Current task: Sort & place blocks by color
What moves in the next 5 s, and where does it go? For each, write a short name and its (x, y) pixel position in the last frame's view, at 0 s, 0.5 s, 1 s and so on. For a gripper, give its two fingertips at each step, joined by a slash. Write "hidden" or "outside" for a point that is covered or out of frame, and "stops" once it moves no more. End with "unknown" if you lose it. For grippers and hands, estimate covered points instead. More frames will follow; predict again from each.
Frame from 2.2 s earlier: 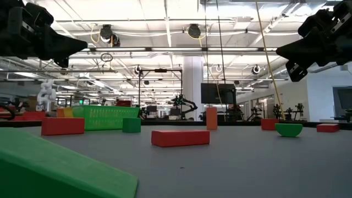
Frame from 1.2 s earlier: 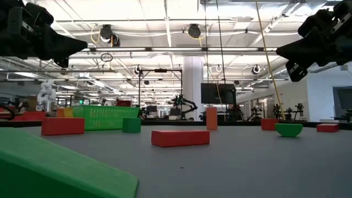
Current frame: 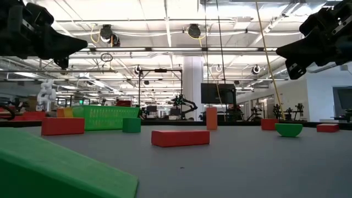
red rectangular block: (63, 127) (63, 127) (63, 127) (63, 127) (63, 127) (63, 127) (63, 127) (69, 127) (68, 126) (66, 126) (70, 112)
robot's left gripper: (87, 44)/(87, 44) (87, 44)/(87, 44) (89, 45)/(87, 41) (106, 57)/(103, 38) (88, 83)/(91, 80) (65, 114)/(72, 115) (60, 126)/(62, 131) (70, 120)/(70, 120) (64, 116)/(64, 116) (69, 114)/(66, 117) (65, 125)/(62, 130)
robot's right gripper: (280, 59)/(280, 59) (275, 47)/(275, 47) (273, 49)/(273, 49) (270, 51)/(270, 51) stops

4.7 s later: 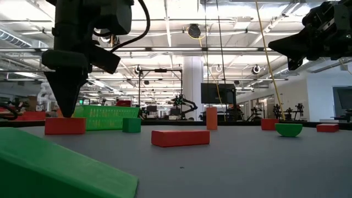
red rectangular block: (65, 126) (73, 103) (81, 81) (89, 58) (86, 76) (84, 94) hidden hidden hidden hidden hidden
robot's left gripper: (71, 114)/(68, 118) (65, 130)/(62, 134) (78, 105)/(77, 105) (85, 63)/(88, 64) (78, 81)/(82, 83) (78, 94)/(84, 96) (75, 92)/(86, 95) (92, 72)/(97, 67) (66, 48)/(48, 36) (6, 87)/outside outside

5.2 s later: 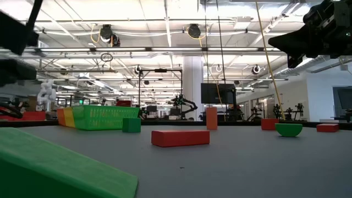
orange flat block: hidden (1, 123) (41, 104) (92, 89) hidden hidden hidden hidden hidden hidden hidden
robot's left gripper: outside outside (51, 106)/(42, 106) (99, 90)/(101, 89) (103, 93)/(107, 93) (105, 92)/(110, 91) (128, 84)/(133, 79) (136, 94)/(133, 96) (138, 104)/(133, 111) (130, 112)/(137, 111) (125, 130)/(131, 132)

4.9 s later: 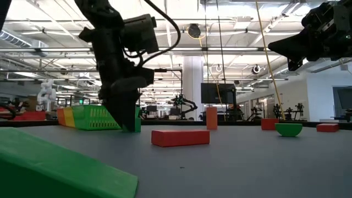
green cube: (131, 125) (131, 125) (132, 125) (120, 112) (105, 97) (97, 97) hidden hidden hidden hidden hidden
robot's left gripper: (125, 129)/(132, 131) (129, 127)/(136, 128) (131, 126)/(134, 127) (135, 92)/(138, 90) (102, 84)/(106, 85) (96, 98)/(100, 99) (92, 98)/(102, 101) (121, 93)/(132, 89) (165, 52)/(168, 39) (183, 47)/(187, 37) (183, 42)/(187, 33)
robot's right gripper: (270, 53)/(270, 53) (270, 53)/(270, 53) (270, 53)/(270, 53) (270, 53)/(270, 53) (270, 54)/(270, 54) (270, 54)/(270, 54) (270, 54)/(270, 54) (270, 54)/(270, 54) (268, 46)/(268, 46) (253, 48)/(254, 53) (253, 86)/(259, 87)

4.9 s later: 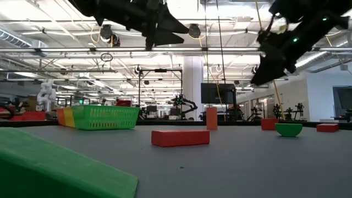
red cube: (269, 124) (269, 124) (270, 124) (272, 124) (270, 124) (265, 124) (261, 123) (256, 121) (252, 119) (231, 93) (222, 47)
robot's left gripper: (184, 41)/(188, 32) (180, 35)/(181, 25) (176, 34)/(174, 24) (174, 29)/(173, 18) (174, 29)/(173, 18) (173, 31)/(172, 20) (172, 34)/(170, 23) (172, 34)/(171, 24) (172, 34)/(171, 24) (172, 35)/(171, 26) (187, 28)/(186, 19)
robot's right gripper: (252, 82)/(258, 83) (269, 110)/(277, 109) (268, 117)/(276, 115) (272, 124)/(279, 122) (271, 121)/(272, 120) (267, 119)/(271, 115) (263, 117)/(268, 112) (262, 125)/(264, 121) (253, 117)/(254, 115) (232, 93)/(234, 94) (222, 40)/(220, 44)

